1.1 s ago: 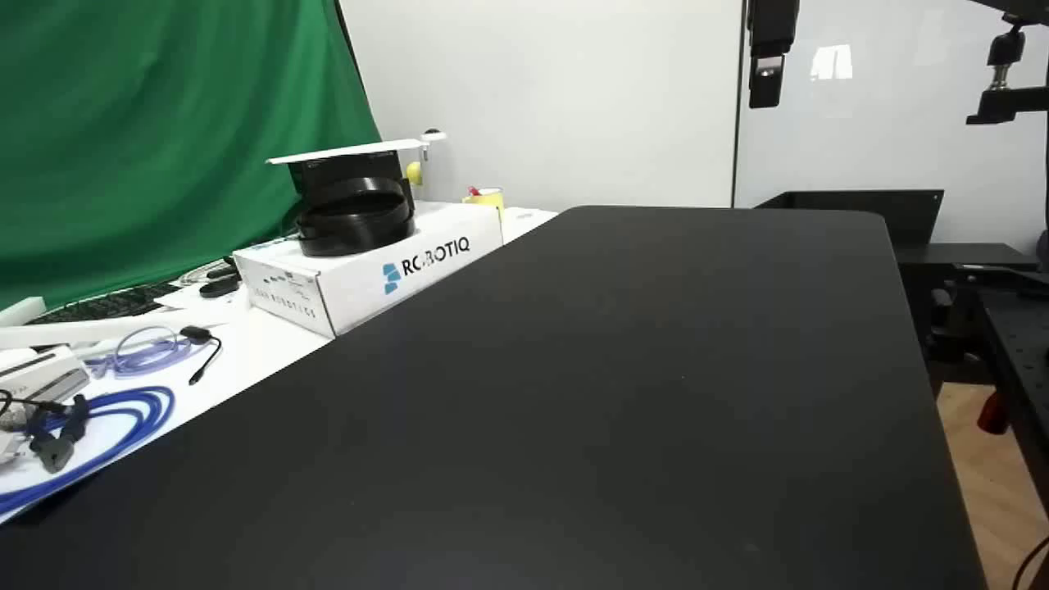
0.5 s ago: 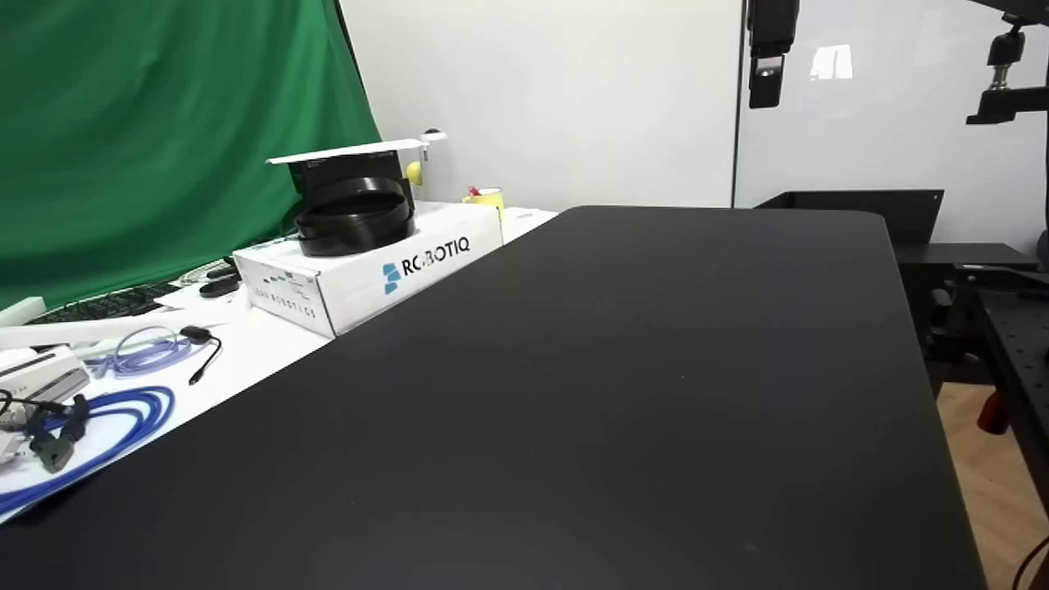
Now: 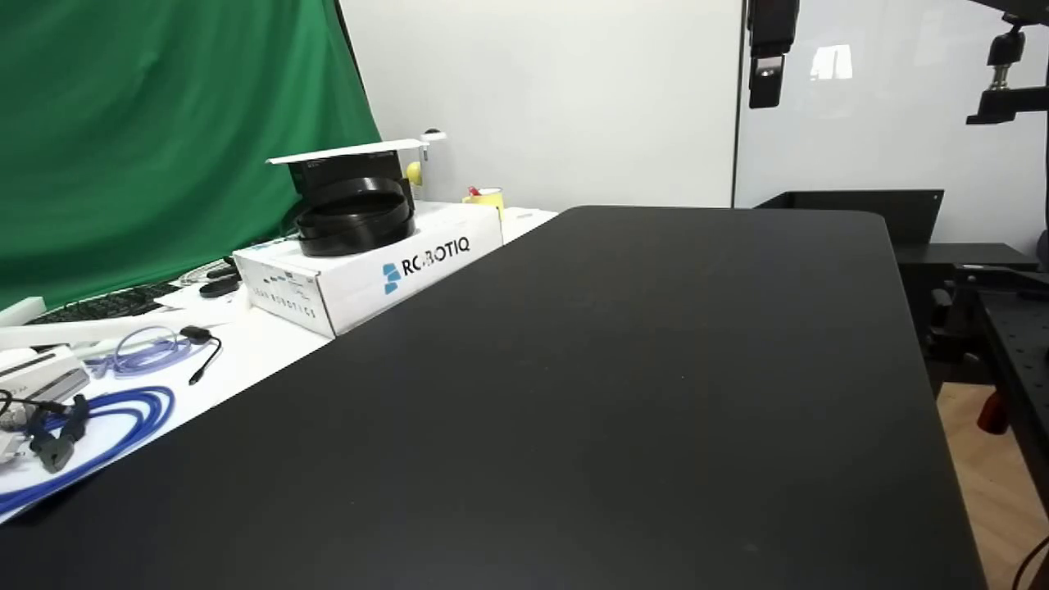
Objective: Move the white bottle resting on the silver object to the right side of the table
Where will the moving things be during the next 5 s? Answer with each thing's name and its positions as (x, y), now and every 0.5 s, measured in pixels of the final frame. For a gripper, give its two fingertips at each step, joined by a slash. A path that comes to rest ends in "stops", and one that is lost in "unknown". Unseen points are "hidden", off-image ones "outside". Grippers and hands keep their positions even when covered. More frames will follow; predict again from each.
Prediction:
black two-finger gripper: (762, 107)/(769, 100) (617, 122)/(642, 110) (471, 138)/(516, 119) (305, 136)/(383, 112) (173, 134)/(285, 107) (152, 173)/(267, 136) (63, 293)/(193, 224) (0, 410)/(95, 306) outside outside outside

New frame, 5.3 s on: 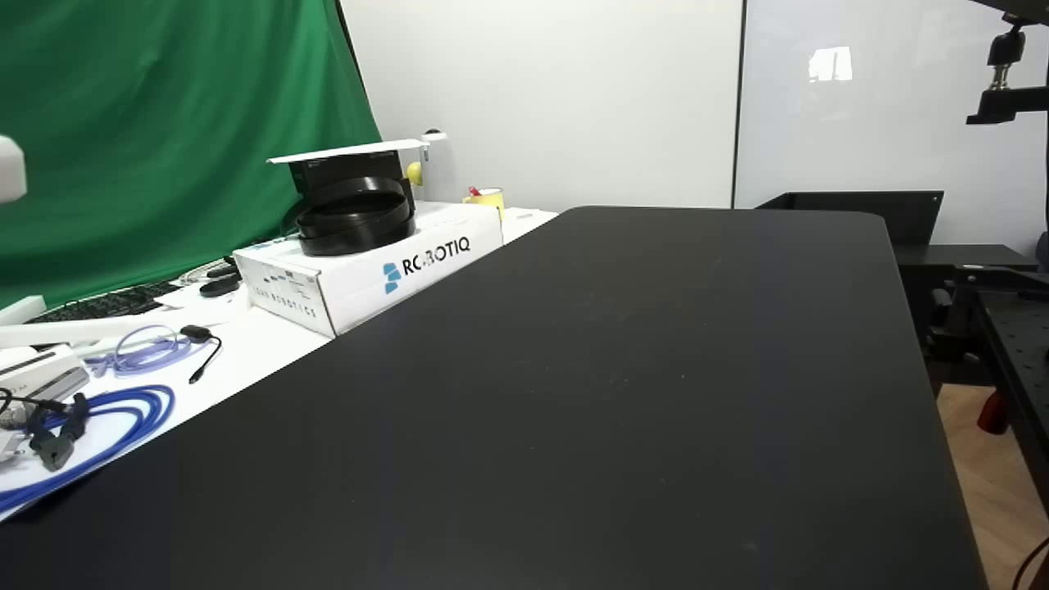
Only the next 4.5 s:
white pill bottle: hidden hidden hidden hidden hidden (302, 370) (373, 341) (429, 330) (429, 352) (420, 364)
black two-finger gripper: outside outside outside outside outside (256, 357)/(287, 316) (339, 327)/(364, 293) (404, 315)/(425, 285) (405, 331)/(431, 299) (397, 338)/(429, 305)

